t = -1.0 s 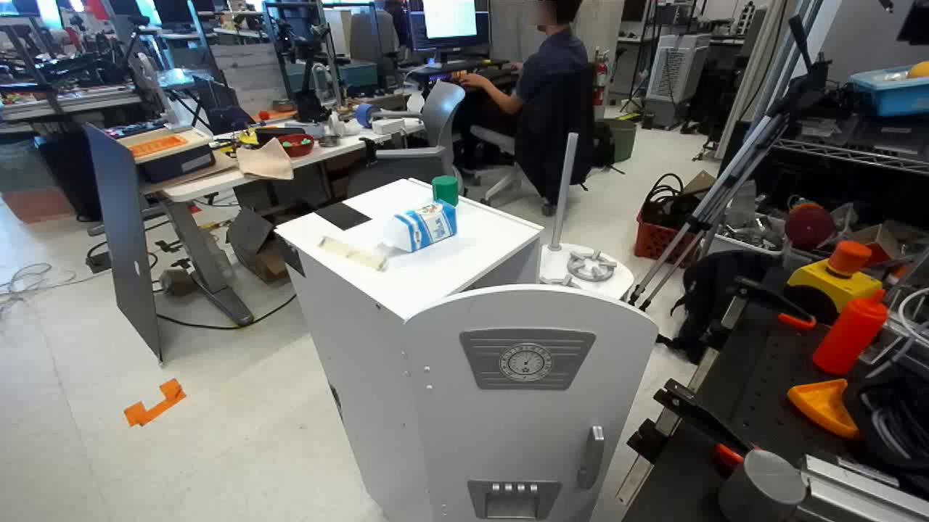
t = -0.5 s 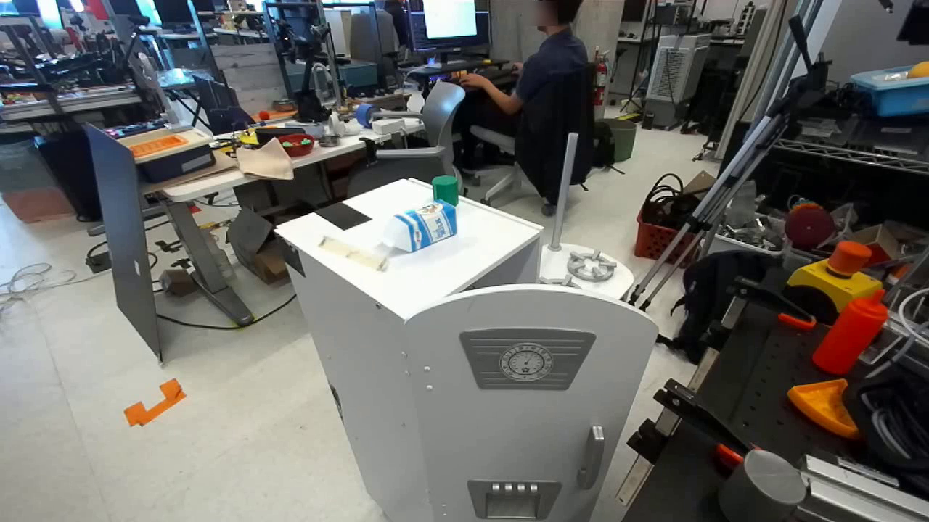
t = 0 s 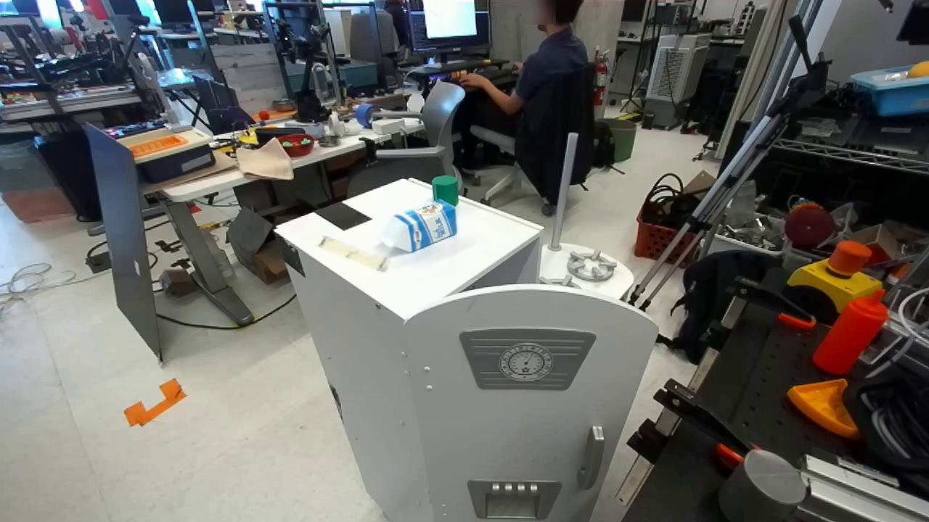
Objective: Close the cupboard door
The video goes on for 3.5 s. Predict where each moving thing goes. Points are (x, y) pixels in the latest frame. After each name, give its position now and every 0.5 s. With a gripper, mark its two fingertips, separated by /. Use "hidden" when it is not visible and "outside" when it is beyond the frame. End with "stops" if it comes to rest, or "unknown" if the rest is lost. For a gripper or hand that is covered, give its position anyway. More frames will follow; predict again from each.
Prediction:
white cupboard door: (525, 413) (525, 413) (525, 413) (525, 413) (525, 413) (511, 398) (495, 379) (486, 370)
black robot gripper: outside (923, 117)/(910, 99) (887, 196)/(865, 172) (798, 261)/(781, 235) (721, 312)/(712, 284) (666, 305)/(663, 283) (614, 290)/(617, 274) (586, 281)/(592, 270)

